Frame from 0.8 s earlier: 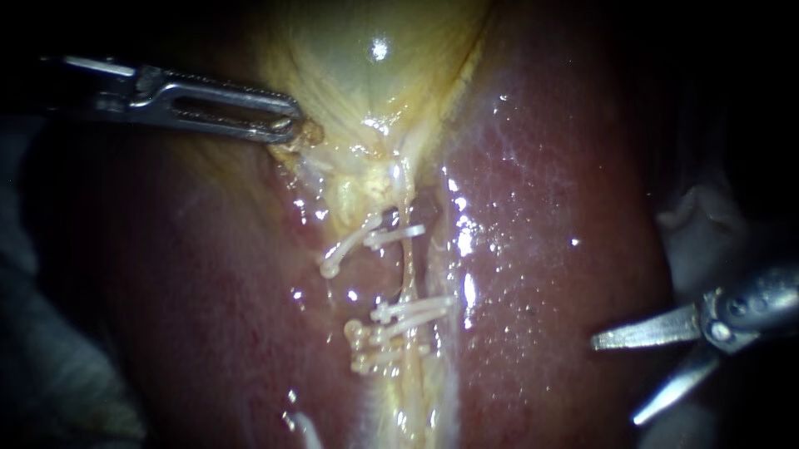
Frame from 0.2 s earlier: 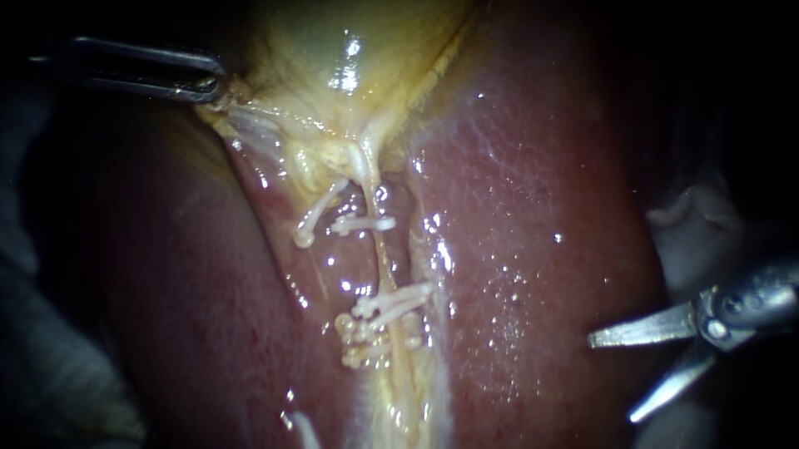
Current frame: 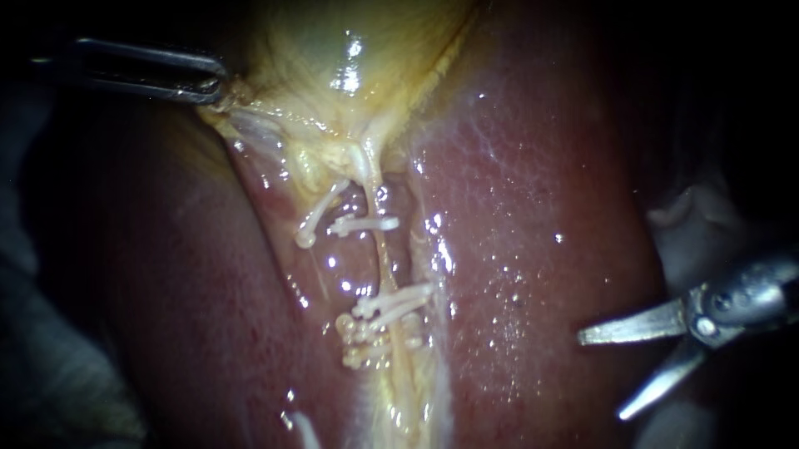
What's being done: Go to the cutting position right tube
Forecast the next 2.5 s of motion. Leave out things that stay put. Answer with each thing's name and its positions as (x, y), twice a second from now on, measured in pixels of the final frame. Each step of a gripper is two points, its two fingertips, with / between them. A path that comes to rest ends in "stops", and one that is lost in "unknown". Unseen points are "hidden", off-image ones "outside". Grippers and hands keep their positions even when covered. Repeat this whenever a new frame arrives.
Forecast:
right gripper: (579, 337)/(619, 417) (482, 252)/(504, 327) (431, 232)/(434, 293) (393, 247)/(381, 296) (353, 258)/(356, 306) (330, 264)/(341, 313)

